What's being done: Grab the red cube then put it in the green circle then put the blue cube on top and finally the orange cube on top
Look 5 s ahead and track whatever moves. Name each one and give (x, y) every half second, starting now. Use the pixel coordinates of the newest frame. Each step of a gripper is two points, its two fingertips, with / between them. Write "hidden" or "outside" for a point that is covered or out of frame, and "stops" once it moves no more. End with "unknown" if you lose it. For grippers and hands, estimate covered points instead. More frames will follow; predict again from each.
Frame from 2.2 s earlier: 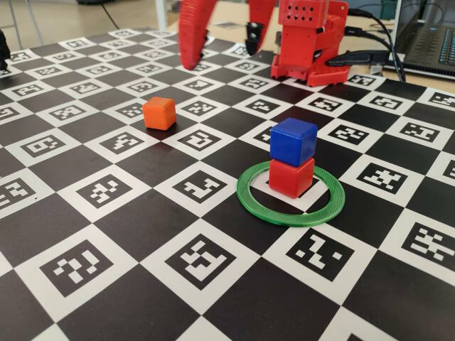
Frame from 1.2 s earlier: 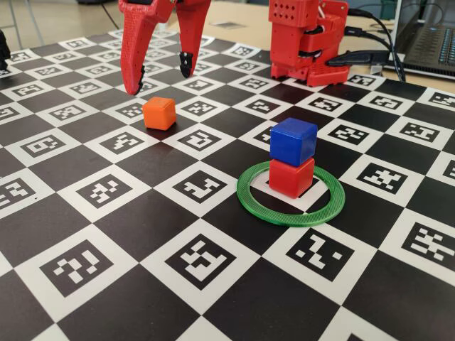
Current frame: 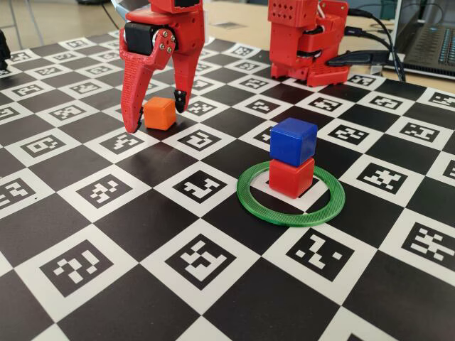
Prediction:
orange cube: (159, 114) (159, 114) (159, 114) (159, 114) (159, 114) (161, 113) (166, 94) (181, 53) (210, 35) (262, 38) (303, 54)
red robot gripper: (132, 133)/(180, 113) (142, 136)/(179, 114) (149, 140)/(178, 116) (134, 131)/(167, 112) (142, 130)/(167, 112) (153, 124)/(167, 112) (156, 106)/(172, 92) (170, 63)/(190, 48) (197, 43)/(222, 27) (246, 46)/(278, 30) (287, 62)/(320, 44)

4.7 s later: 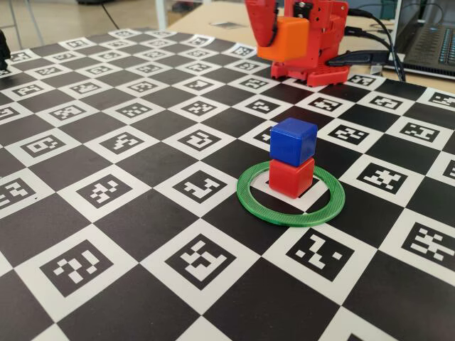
orange cube: (283, 39) (317, 63) (318, 74) (312, 86) (305, 93) (297, 98) (294, 101) (294, 105) stops
red robot gripper: (265, 47)/(300, 31) (301, 72)/(333, 53) (302, 83)/(333, 63) (297, 96)/(328, 76) (289, 103)/(320, 83) (281, 108)/(312, 88) (280, 112)/(309, 91) (280, 117)/(309, 96) (280, 114)/(309, 94) (281, 80)/(315, 65) (282, 53)/(320, 42)

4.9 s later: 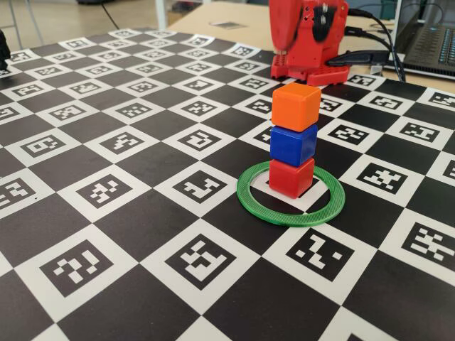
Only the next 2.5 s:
red robot gripper: (282, 53)/(320, 42) outside (267, 0)/(227, 58) (263, 24)/(231, 68) (256, 63)/(238, 84) (251, 94)/(244, 97)

